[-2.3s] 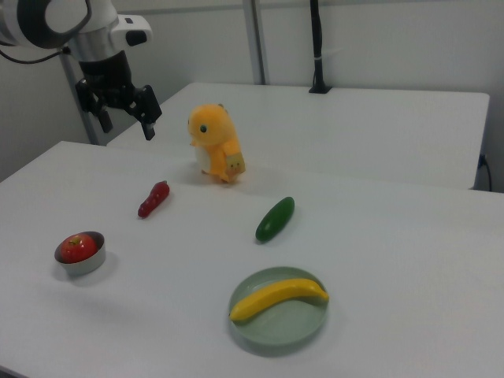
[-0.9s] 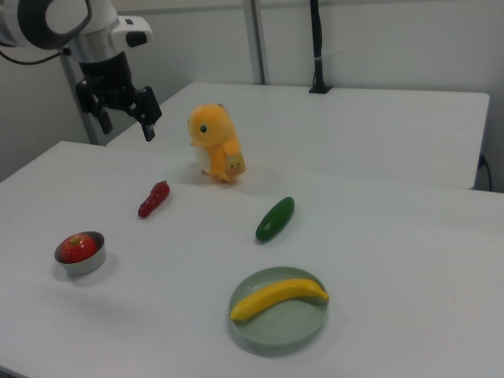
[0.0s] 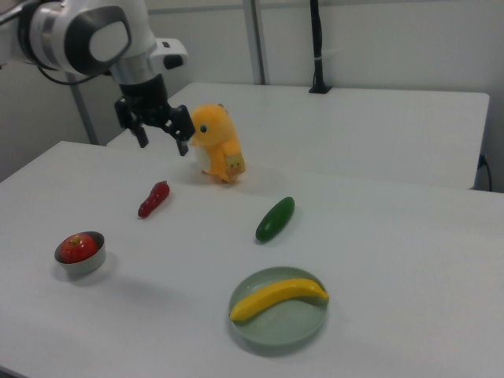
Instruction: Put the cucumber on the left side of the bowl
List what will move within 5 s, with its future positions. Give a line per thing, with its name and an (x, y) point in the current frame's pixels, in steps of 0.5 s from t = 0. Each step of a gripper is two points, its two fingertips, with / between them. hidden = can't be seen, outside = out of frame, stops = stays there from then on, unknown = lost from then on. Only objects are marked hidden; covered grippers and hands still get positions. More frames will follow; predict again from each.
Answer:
green cucumber: (275, 219) (275, 219) (275, 219) (275, 219) (275, 219) (275, 219) (277, 215) (280, 209) (246, 194) (174, 172) (101, 150)
gripper: (184, 153)/(147, 146) (235, 161)/(202, 153) (268, 180)/(236, 172) (293, 197)/(262, 189) (297, 209)/(267, 201) (297, 219)/(268, 211) (295, 223)/(270, 216) (291, 221)/(276, 216) (285, 193)/(269, 189) (224, 158)/(207, 154) (118, 150)/(100, 145)

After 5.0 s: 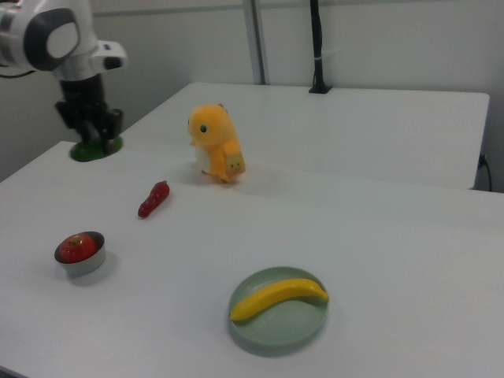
green cucumber: (96, 148) (74, 182) (52, 216) (41, 237) (46, 244) (51, 250) stops
gripper: (111, 151)/(93, 146) (45, 186)/(27, 182) (43, 222)/(29, 218) (54, 241)/(42, 238) (58, 242)/(45, 238) (60, 240)/(38, 233) (59, 222)/(38, 214) (59, 185)/(40, 175) (71, 159)/(45, 148) (112, 155)/(80, 145) (139, 145)/(103, 138)

